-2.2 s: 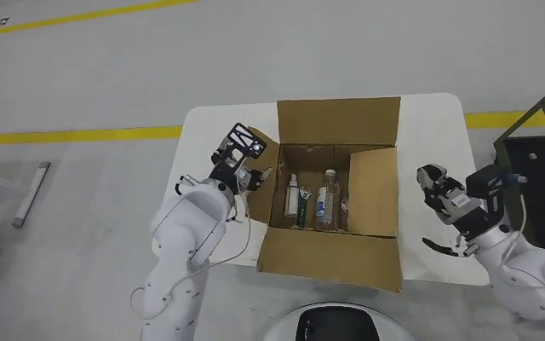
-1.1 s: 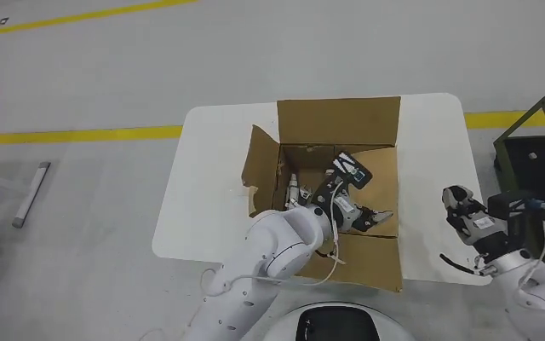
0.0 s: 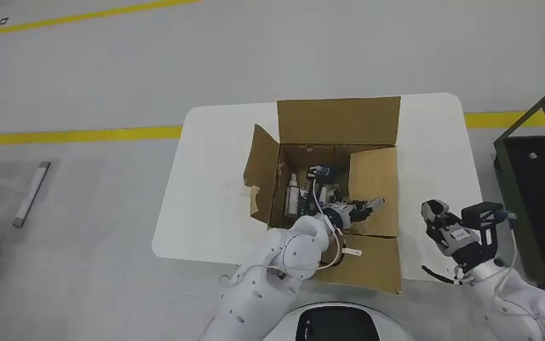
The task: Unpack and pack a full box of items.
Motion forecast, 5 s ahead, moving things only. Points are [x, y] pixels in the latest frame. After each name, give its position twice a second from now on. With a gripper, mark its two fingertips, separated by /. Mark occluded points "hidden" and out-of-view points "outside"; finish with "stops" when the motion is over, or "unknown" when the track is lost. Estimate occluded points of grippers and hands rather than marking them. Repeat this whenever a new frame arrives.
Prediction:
brown cardboard box: [332, 189] [332, 189] [332, 189] [332, 189] [332, 189] [334, 189] [339, 188] [345, 186] [351, 185] stops
robot's left gripper: [337, 197]/[387, 202] [334, 197]/[382, 201] [341, 202]/[387, 204] [342, 199]/[386, 199] [340, 202]/[385, 204] [349, 202]/[393, 203] [355, 194]/[401, 197] [389, 178]/[443, 192] [421, 173]/[482, 195] [433, 181]/[495, 203] [427, 180]/[488, 201]
robot's right gripper: [420, 203]/[421, 203] [410, 206]/[410, 206] [401, 209]/[401, 209] [398, 207]/[399, 207] [397, 207]/[398, 207] [396, 210]/[396, 209] [411, 204]/[439, 200] [457, 193]/[502, 205] [504, 180]/outside [530, 184]/outside [504, 190]/[522, 201]

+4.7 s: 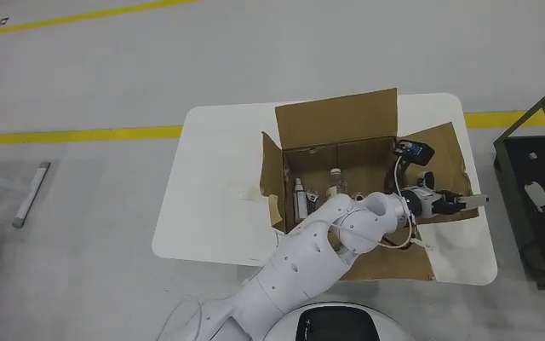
robot's left gripper: [431, 181]/[492, 203] [427, 181]/[488, 202] [424, 180]/[484, 200] [420, 178]/[479, 197] [389, 170]/[444, 184] [371, 169]/[425, 185] [371, 169]/[425, 185] [345, 183]/[398, 198] [321, 191]/[372, 204] [321, 191]/[371, 204] [314, 196]/[363, 207]
robot's right gripper: [525, 184]/outside [494, 191]/[507, 199] [464, 199]/[477, 205] [456, 205]/[456, 206] [459, 212]/[459, 212] [453, 223]/[453, 223] [447, 226]/[448, 227] stops

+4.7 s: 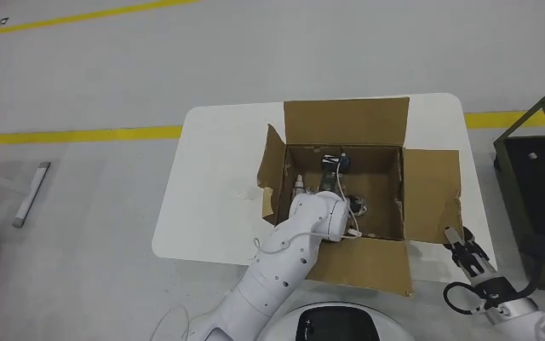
brown cardboard box: [351, 192] [351, 192] [351, 192] [351, 192] [355, 190] [367, 186] [376, 183] stops
clear plastic water bottle: hidden hidden hidden hidden hidden hidden [343, 167] [340, 142] [321, 149] [303, 156] [284, 164]
small white spray bottle: [298, 198] [298, 198] [298, 198] [298, 198] [297, 198] hidden hidden [319, 196] stops
green-handled adjustable wrench: [309, 206] hidden hidden hidden hidden hidden hidden [331, 205] stops
round metal flange: [358, 207] [358, 207] [358, 207] [358, 207] [361, 206] [369, 202] [376, 199] stops
robot's left gripper: [317, 194]/[366, 205] [313, 197]/[360, 206] [317, 199]/[353, 207] [318, 201]/[347, 207] [318, 202]/[348, 209] [331, 189]/[358, 193] [332, 171]/[360, 173] [328, 144]/[359, 144] [301, 124]/[333, 122] [289, 147]/[319, 144] [274, 164]/[302, 161]
robot's right gripper: [444, 227]/[445, 227] [446, 227]/[447, 227] [445, 228]/[446, 228] [445, 228]/[445, 228] [444, 225]/[444, 225] [459, 216]/[459, 216] [486, 209]/[486, 209] [491, 194]/[521, 206] [517, 168]/outside [495, 166]/[543, 170] [485, 171]/[533, 174]

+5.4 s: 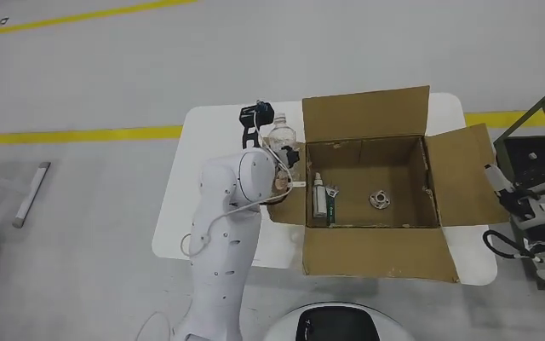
clear plastic water bottle: [281, 154] [234, 147] [242, 201] [245, 202] [250, 211] [256, 223] [259, 228] stops
robot's left gripper: [273, 156]/[302, 153] [224, 149]/[254, 148] [230, 194]/[256, 197] [230, 195]/[257, 199] [237, 206]/[263, 210] [241, 226]/[266, 227] [244, 229]/[269, 228] [234, 228]/[279, 228] [230, 217]/[276, 216] [228, 213]/[274, 212] [225, 210]/[270, 208]
robot's right gripper: [483, 168]/[530, 172] [479, 168]/[525, 172] [474, 171]/[517, 174] [477, 173]/[519, 176] [489, 176]/[526, 182] [482, 178]/[517, 182] [482, 179]/[518, 181] [472, 178]/[509, 179] [420, 170]/[442, 164] [462, 169]/[463, 169] [399, 210]/[445, 167]

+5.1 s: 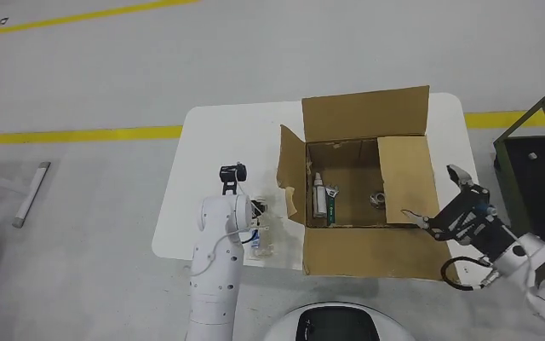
robot's right gripper: [399, 217]/[451, 165] [417, 225]/[475, 172] [418, 229]/[471, 174] [410, 247]/[453, 195] [397, 241]/[423, 191] [407, 232]/[432, 184] [412, 218]/[437, 178] [434, 193]/[435, 192] [454, 189]/[455, 188] [467, 195]/[468, 195] [467, 199]/[468, 199]

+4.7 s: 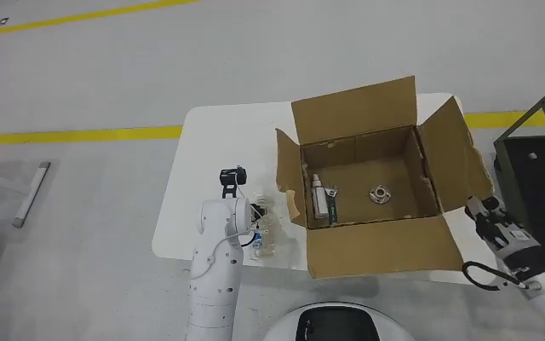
robot's right gripper: [467, 197]/[468, 197] [468, 198]/[468, 198] [477, 211]/[477, 211] [473, 223]/[473, 224] [492, 210]/[480, 233] outside [401, 189]/[417, 185] [390, 198]/[390, 198] [381, 176]/[381, 176] [374, 174]/[374, 174] [371, 174]/[371, 174]

